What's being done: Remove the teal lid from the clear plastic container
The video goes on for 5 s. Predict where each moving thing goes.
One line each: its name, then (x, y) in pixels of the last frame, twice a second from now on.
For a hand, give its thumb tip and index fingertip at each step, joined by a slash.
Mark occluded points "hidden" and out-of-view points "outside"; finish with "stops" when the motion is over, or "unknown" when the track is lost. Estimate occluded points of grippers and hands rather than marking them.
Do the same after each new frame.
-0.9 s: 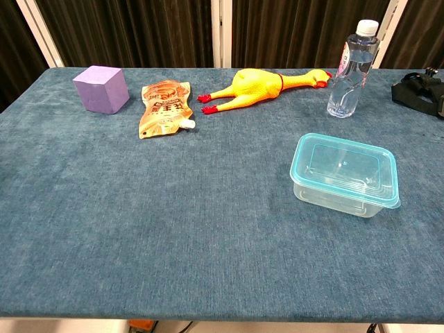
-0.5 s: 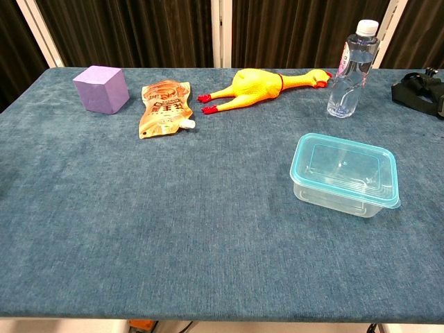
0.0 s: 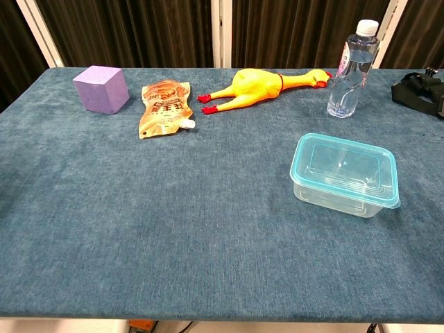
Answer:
teal plastic lid: (345, 169) (336, 167) (267, 148) (239, 141) (239, 141) (239, 141) (240, 141) (248, 140) (267, 154) (270, 157) (271, 159)
clear plastic container: (343, 178) (334, 176) (265, 158) (238, 151) (238, 151) (238, 151) (238, 151) (247, 151) (266, 164) (269, 167) (270, 168)
left robot hand: outside outside (1, 133)/(49, 53) (81, 137)/(138, 58) (175, 146)/(236, 79) (200, 156)/(251, 101) (207, 164)/(253, 112) (222, 169)/(258, 117) (242, 186)/(274, 129) (245, 189)/(278, 132) (246, 191)/(279, 133)
right robot hand: outside (391, 185)/(343, 103) (319, 162)/(279, 87) (363, 130)/(335, 36) (438, 124)/(419, 13) outside outside (375, 164)/(354, 61) (314, 185)/(295, 80) (305, 199)/(286, 98) (305, 199)/(287, 98)

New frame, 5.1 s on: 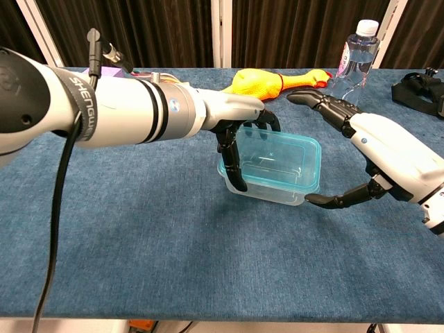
teal plastic lid: (271, 159) (270, 158) (270, 153) (267, 149) (279, 153) (280, 148) (282, 137) (307, 120) (361, 112) (371, 135) (372, 157)
left robot hand: (246, 191)/(280, 133) (245, 191)/(278, 133) (244, 189)/(278, 131) (243, 186)/(273, 128) (250, 196)/(287, 135) (246, 196)/(285, 133) (240, 185)/(282, 119) (210, 155)/(244, 90) (135, 122)/(160, 53) (45, 125)/(59, 49) outside
right robot hand: (305, 198)/(287, 97) (305, 196)/(288, 95) (306, 185)/(293, 80) (303, 180)/(286, 104) (314, 167)/(287, 112) (310, 164)/(312, 148) (315, 161)/(328, 149) (352, 155)/(355, 138) (395, 141)/(399, 126) (403, 154)/(386, 90) outside

